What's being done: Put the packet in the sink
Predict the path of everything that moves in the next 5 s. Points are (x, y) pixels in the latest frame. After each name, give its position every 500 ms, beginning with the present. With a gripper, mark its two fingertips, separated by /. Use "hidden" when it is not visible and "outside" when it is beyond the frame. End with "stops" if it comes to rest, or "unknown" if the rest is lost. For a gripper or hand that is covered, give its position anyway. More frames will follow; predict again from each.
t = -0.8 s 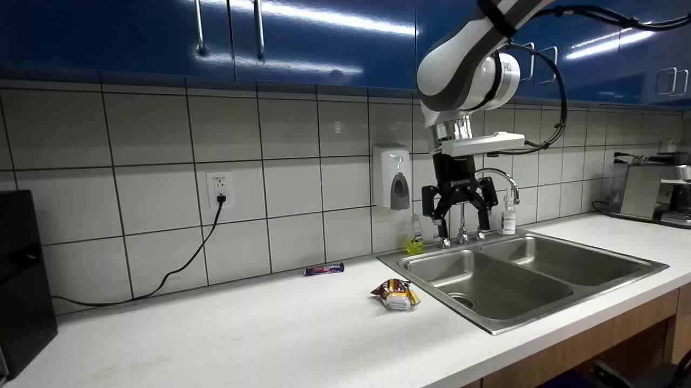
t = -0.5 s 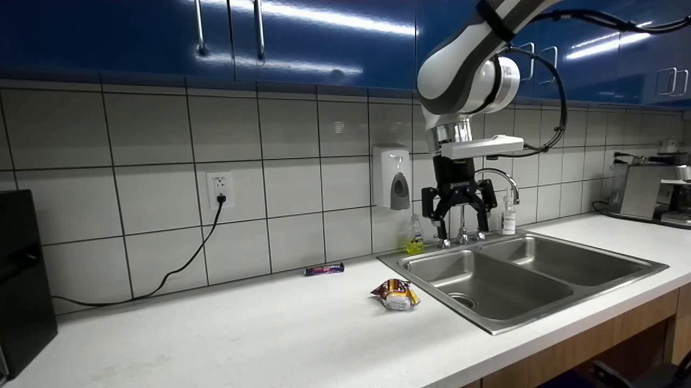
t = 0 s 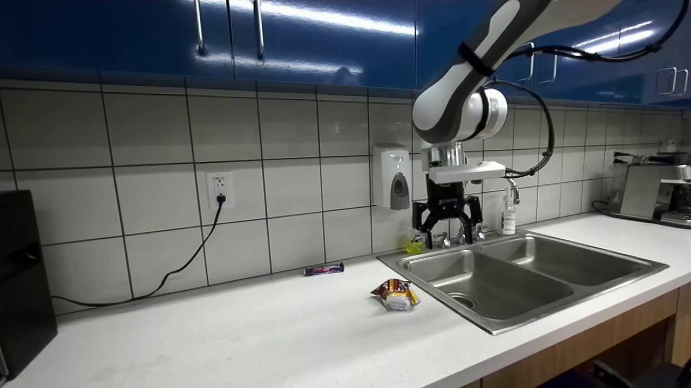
crinkled orange and brown snack packet: (396, 294) (396, 294) (396, 294) (396, 294) (396, 294) (398, 294) (397, 289) (396, 284) (394, 279) (412, 274) (437, 268)
gripper: (467, 243)/(431, 248) (449, 257)/(416, 263) (434, 268)/(402, 274) (424, 274)/(393, 280) (417, 278)/(387, 284) (407, 285)/(392, 288) (399, 285)/(399, 285) (399, 284)/(399, 284) (396, 270)/(396, 270) (406, 267)/(405, 267) (433, 261)/(433, 261)

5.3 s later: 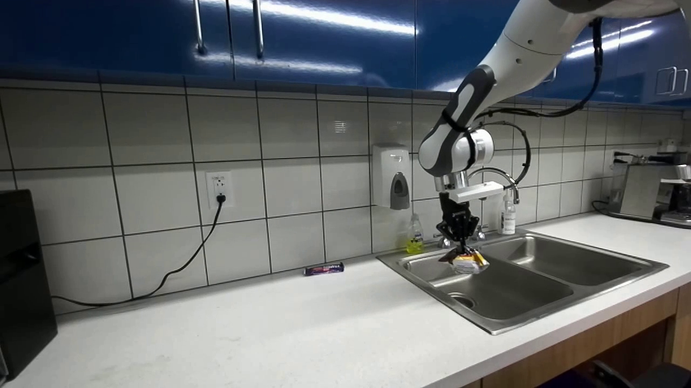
crinkled orange and brown snack packet: (465, 261) (495, 255) (500, 274) (499, 295) (499, 310) (497, 313) stops
gripper: (462, 253)/(462, 253) (494, 246)/(494, 246) (496, 266)/(496, 266) (496, 289)/(496, 289) (496, 304)/(496, 304) (494, 307)/(494, 307) (497, 306)/(490, 309) (494, 288)/(476, 296) (488, 272)/(466, 281) (487, 261)/(463, 269) (492, 255)/(466, 263)

